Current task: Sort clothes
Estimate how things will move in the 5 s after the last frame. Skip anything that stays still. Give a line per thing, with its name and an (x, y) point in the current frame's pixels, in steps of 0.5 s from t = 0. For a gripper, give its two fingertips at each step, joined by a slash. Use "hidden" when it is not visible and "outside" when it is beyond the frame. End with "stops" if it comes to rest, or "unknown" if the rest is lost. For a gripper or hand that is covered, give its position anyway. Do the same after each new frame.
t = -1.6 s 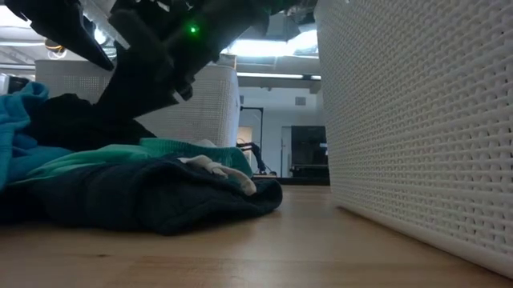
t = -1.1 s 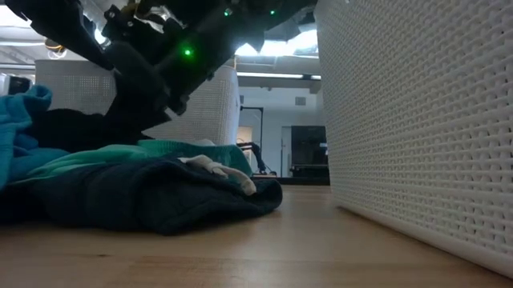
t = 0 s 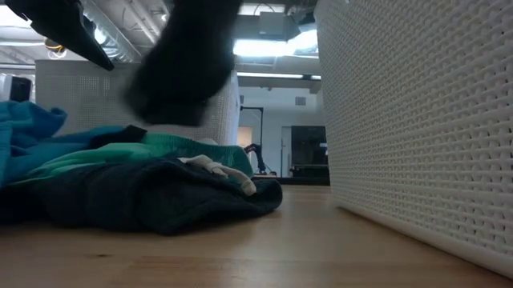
right gripper: outside outside outside outside outside outside outside outside outside (167, 53)/(182, 67) (149, 114)/(166, 121)

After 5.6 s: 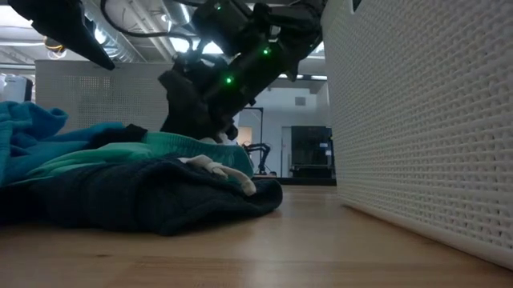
small black garment with tag: (132, 141) (138, 134) (156, 110) (204, 36) (280, 13) hidden hidden hidden hidden hidden hidden
right gripper: (152, 147)/(170, 155) (158, 152)/(167, 156) (169, 110)/(175, 114) outside outside outside outside outside outside outside outside

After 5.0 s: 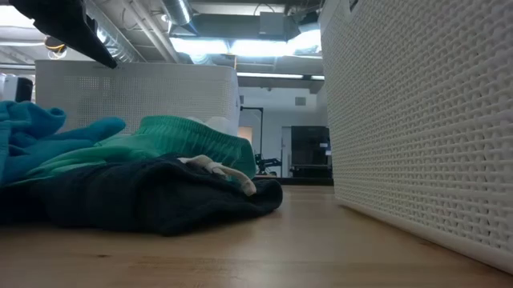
navy drawstring pants: (144, 196) (144, 196) (144, 196) (144, 196) (144, 196) (144, 196) (145, 198) (143, 195) (137, 168) (132, 140) (154, 97)
blue pants: (42, 139) (42, 139) (42, 139) (42, 139) (42, 139) (42, 139) (42, 139) (44, 133) (57, 103) (71, 73) (85, 76)
mint green pants: (148, 153) (148, 153) (148, 153) (148, 153) (148, 153) (145, 158) (146, 156) (143, 156) (137, 149) (132, 142) (132, 144)
right gripper: outside (176, 38)/(188, 80) (180, 60)/(181, 106) (166, 73)/(174, 110) (148, 84)/(167, 106) (118, 115)/(143, 134) (134, 103)/(143, 140) (189, 169)/(197, 185) (186, 113)/(194, 125) (184, 57)/(191, 65) (183, 24)/(189, 29)

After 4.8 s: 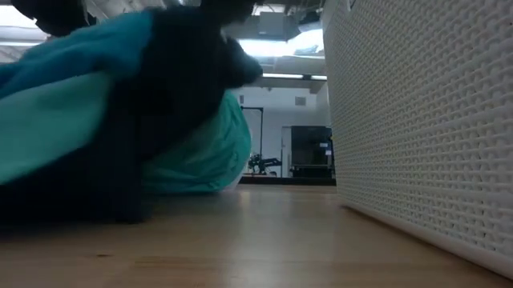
navy drawstring pants: (128, 124) (192, 56) (244, 20) hidden hidden hidden hidden hidden hidden hidden hidden
blue pants: (79, 54) (94, 109) (106, 142) (111, 150) stops
mint green pants: (128, 138) (137, 154) (143, 166) (144, 170) stops
left gripper: (115, 67)/(119, 63) (115, 67)/(120, 63) (115, 66)/(120, 62) (115, 66)/(120, 62) (115, 66)/(120, 62) (115, 66)/(120, 62) (115, 66)/(120, 62) (115, 66)/(120, 62) (115, 66)/(120, 62) (93, 67)/(98, 63) (63, 83)/(77, 80)
right gripper: (183, 24)/(189, 29) outside outside outside outside outside outside outside outside outside (219, 39)/(234, 42)

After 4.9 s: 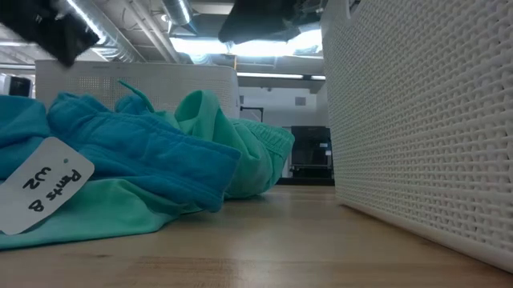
blue pants: (111, 150) (112, 152) (114, 154) (116, 158) (112, 158) (99, 134) (112, 58) (143, 10) (125, 3) (97, 3) (84, 6)
mint green pants: (144, 170) (144, 170) (144, 171) (141, 174) (142, 175) (146, 170) (137, 148) (126, 122) (117, 116) (111, 116) (111, 117)
left gripper: (66, 67)/(71, 65) (59, 123)/(93, 116) (75, 143)/(114, 133) (69, 160)/(103, 150) (74, 155)/(87, 152) (80, 101)/(91, 99) (92, 44)/(102, 42) outside outside outside outside
right gripper: (219, 39)/(234, 42) (219, 40)/(234, 43) (218, 45)/(234, 50) (218, 45)/(234, 49) (216, 43)/(232, 47) (216, 43)/(232, 47) (216, 43)/(232, 47) (214, 43)/(229, 47) (186, 33)/(200, 40) (164, 23)/(178, 33) (163, 24)/(176, 33)

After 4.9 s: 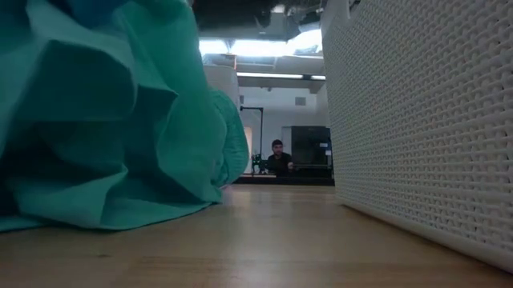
blue pants: (84, 6) (83, 5) (81, 4) (98, 4) (122, 13) (146, 22) (212, 54) hidden hidden hidden (140, 14)
mint green pants: (111, 117) (111, 121) (112, 126) (112, 133) stops
left gripper: outside outside outside outside outside outside (197, 39)/(203, 38) (187, 64)/(196, 62) (183, 65)/(193, 63) (186, 52)/(194, 50) outside
right gripper: (164, 22)/(178, 32) (155, 34)/(165, 43) (145, 46)/(153, 54) (138, 56)/(143, 63) stops

